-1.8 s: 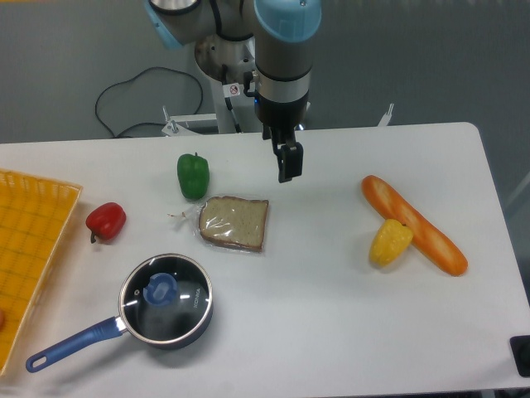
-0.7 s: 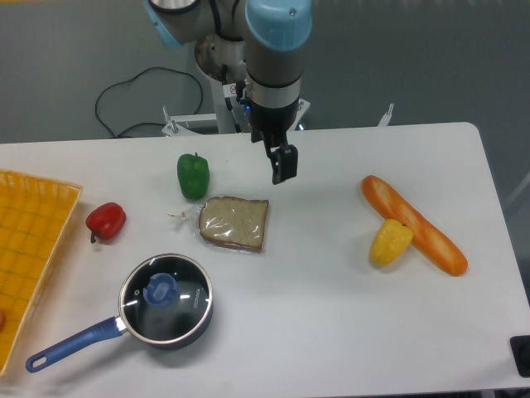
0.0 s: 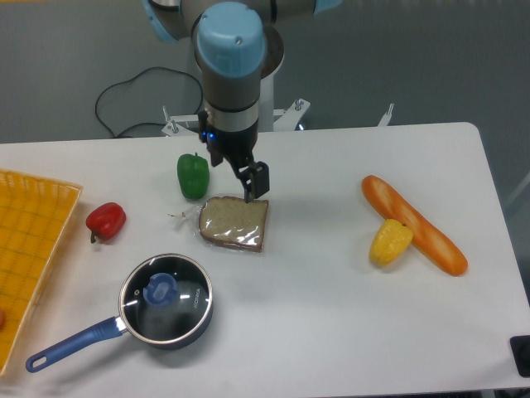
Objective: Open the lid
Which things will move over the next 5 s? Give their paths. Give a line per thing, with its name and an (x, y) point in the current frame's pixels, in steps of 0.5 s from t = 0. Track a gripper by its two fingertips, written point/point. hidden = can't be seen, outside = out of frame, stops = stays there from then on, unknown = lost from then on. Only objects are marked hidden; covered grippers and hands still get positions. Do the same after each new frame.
gripper: (248, 199)/(216, 166) (228, 212)/(191, 184) (208, 237)/(163, 219) (196, 253)/(152, 235) (188, 278)/(143, 259) (188, 286)/(143, 268) (185, 294)/(141, 276) (185, 296)/(142, 278) (181, 296)/(138, 278) stops

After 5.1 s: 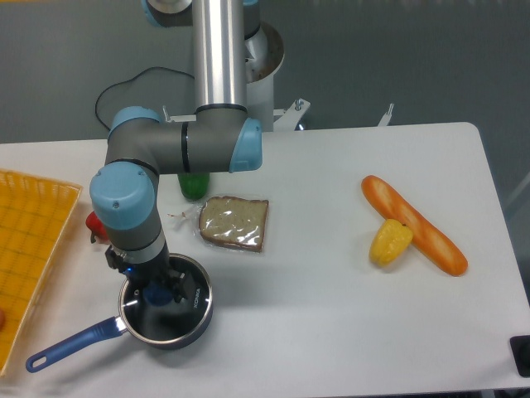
gripper: (178, 298)/(135, 280) (178, 298)/(136, 281) (178, 298)/(136, 281) (178, 299)/(136, 281) (178, 299)/(136, 281) (178, 299)/(137, 282) (176, 299)/(139, 284) (173, 299)/(142, 285) (172, 299)/(141, 285) (171, 297)/(143, 284) (168, 297)/(146, 286)

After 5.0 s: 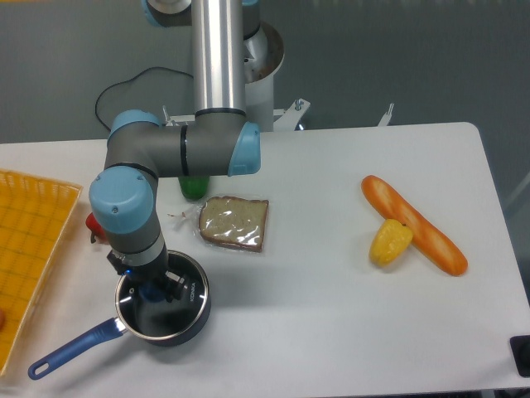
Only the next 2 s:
glass lid with blue knob: (161, 295) (161, 295) (166, 291) (177, 282) (185, 276)
gripper: (168, 297)/(146, 286) (164, 296)/(149, 289) (165, 294)/(149, 285) (171, 284)/(158, 274) (193, 274)/(182, 261)

